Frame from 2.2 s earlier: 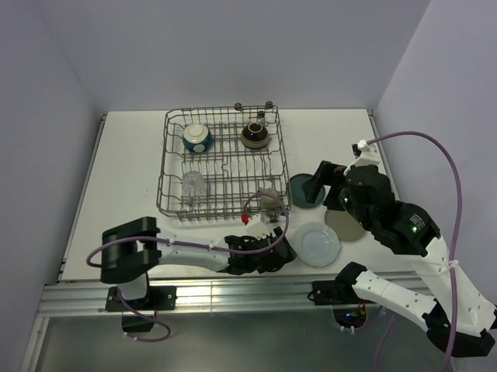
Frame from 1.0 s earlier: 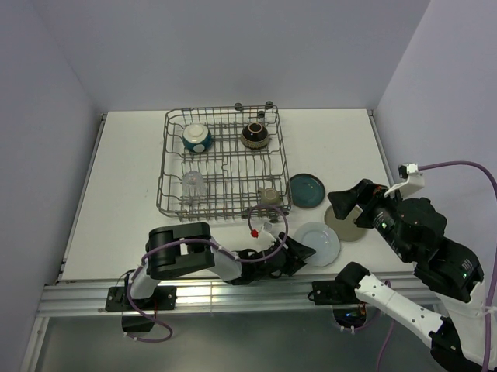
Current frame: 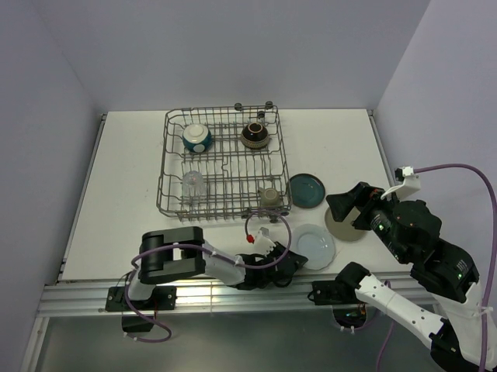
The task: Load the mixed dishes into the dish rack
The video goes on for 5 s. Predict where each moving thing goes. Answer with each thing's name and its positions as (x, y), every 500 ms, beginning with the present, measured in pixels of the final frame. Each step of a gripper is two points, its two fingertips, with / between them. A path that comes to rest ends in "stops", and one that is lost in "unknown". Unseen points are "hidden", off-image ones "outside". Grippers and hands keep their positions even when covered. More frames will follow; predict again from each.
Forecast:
pale blue plate: (312, 246) (286, 272) (252, 263) (228, 242) (228, 237) (213, 196) (210, 153) (220, 150) (223, 154) stops
robot's left gripper: (303, 261)/(304, 259) (277, 283)/(279, 282) (236, 273)/(238, 273) (217, 256)/(217, 255) (218, 253)/(218, 252) (185, 235)/(205, 229) (181, 214)/(209, 209) (176, 206)/(203, 205) (187, 210)/(218, 211) (178, 207)/(205, 206) (179, 209)/(206, 208)
robot's right gripper: (328, 195)/(354, 199) (322, 197)/(348, 200) (292, 217)/(315, 214) (263, 235)/(275, 226) (240, 240)/(244, 237) (227, 201)/(229, 200) (216, 147)/(219, 147) (230, 148)/(233, 148) (231, 155)/(234, 155) (227, 156)/(229, 156) (225, 157)/(229, 157)

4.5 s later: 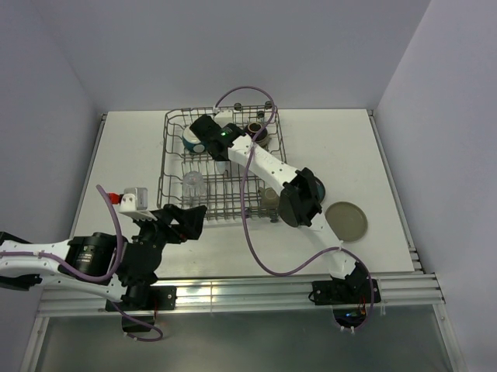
dark teal plate: (306, 191) (306, 191) (306, 191) hidden (306, 191) (306, 191) (305, 190) (303, 188) (309, 186) (316, 180) (312, 162)
robot's left gripper: (178, 207)/(205, 206) (179, 209)/(207, 208) (179, 210)/(206, 209) (187, 213)/(215, 213) (205, 222)/(235, 223) (226, 229)/(257, 231) (234, 231)/(265, 235) (241, 225)/(272, 229) (252, 220)/(282, 223) (262, 211)/(290, 211) (265, 195)/(291, 191)
robot's right gripper: (227, 156)/(229, 156) (222, 158)/(228, 157) (213, 163)/(223, 162) (217, 166)/(243, 163) (278, 150)/(307, 155) (316, 190)/(336, 196) (314, 196)/(326, 199) (321, 195)/(321, 195) (333, 190)/(333, 190) (337, 186)/(337, 186) (336, 169)/(336, 169)

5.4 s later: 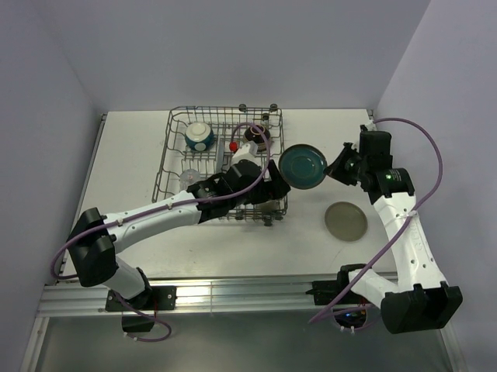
dark teal plate: (303, 167) (289, 174) (279, 179) (270, 184) (261, 184) (256, 171) (255, 153) (244, 149) (237, 154) (235, 157) (235, 159)
robot's left gripper: (264, 193)/(288, 187) (263, 187)/(286, 180) (266, 188)/(277, 183) (260, 193)/(262, 192) (253, 192)/(254, 191) (234, 192)/(245, 183) (192, 195)/(213, 182) (179, 195)/(201, 182) stops
robot's right gripper: (326, 171)/(326, 171) (313, 177)/(313, 177) (300, 182)/(300, 182) (279, 177)/(292, 182) (267, 184)/(273, 185) (258, 175)/(260, 176) (262, 153)/(266, 154) (247, 147)/(251, 147) (241, 152)/(244, 153) (237, 156)/(241, 156) (226, 157)/(249, 157)

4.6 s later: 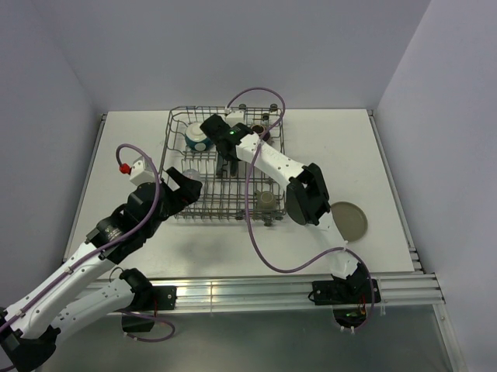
taupe plate: (346, 221) (346, 221) (346, 221) (346, 221) (346, 221) (344, 222) (341, 219) (337, 218) (336, 221) (335, 220) (332, 221)
robot's left gripper: (177, 195)/(199, 183) (178, 197)/(200, 185) (224, 206)/(249, 202) (271, 223)/(298, 224) (266, 220)/(294, 220) (264, 219)/(292, 220) (276, 228)/(301, 236) (291, 231)/(315, 244) (312, 232)/(335, 246) (309, 225)/(332, 233) (306, 229)/(326, 233)
robot's right gripper: (237, 156)/(240, 156) (226, 157)/(251, 157) (271, 132)/(300, 139) (319, 200)/(343, 209) (312, 214)/(331, 220) (323, 216)/(325, 216) (324, 208)/(324, 208) (316, 207)/(316, 207) stops

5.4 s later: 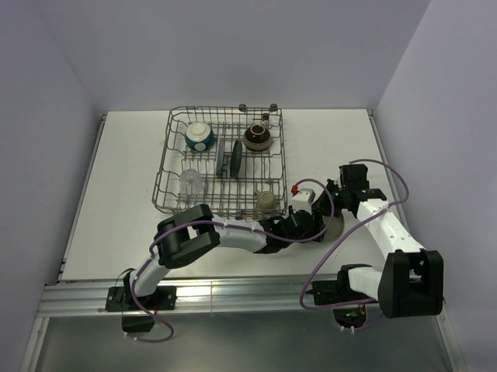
taupe plate: (328, 222) (325, 219) (312, 225) (290, 208) (274, 203) (277, 195) (273, 174) (267, 145) (257, 152) (252, 157) (251, 160)
robot's left gripper: (311, 226)/(325, 228) (313, 222)/(315, 222) (297, 232)/(299, 232) (263, 205)/(265, 205) (260, 208)/(261, 208) (250, 204)/(265, 203) (195, 194)/(221, 184) (184, 196)/(211, 187) stops
robot's right gripper: (310, 209)/(310, 209) (312, 203)/(315, 205) (318, 167)/(340, 177) (304, 184)/(321, 189) (295, 195)/(304, 195) (273, 202)/(275, 202) (281, 169)/(285, 170) (272, 144)/(276, 145) (261, 151)/(265, 151) (255, 155)/(259, 155) (253, 157)/(257, 157)

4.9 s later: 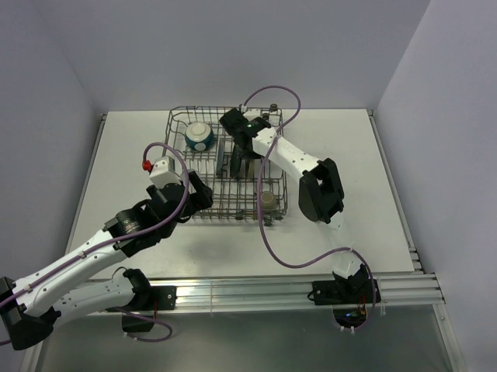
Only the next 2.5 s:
robot's left gripper: (183, 198)/(209, 189) (184, 198)/(210, 190) (186, 201)/(212, 192) (196, 214)/(219, 206) (207, 231)/(225, 224) (219, 246)/(227, 242)
robot's right gripper: (253, 157)/(257, 157) (246, 157)/(264, 156) (255, 153)/(277, 153) (264, 184)/(291, 184) (271, 216)/(295, 217) (269, 231)/(286, 232)

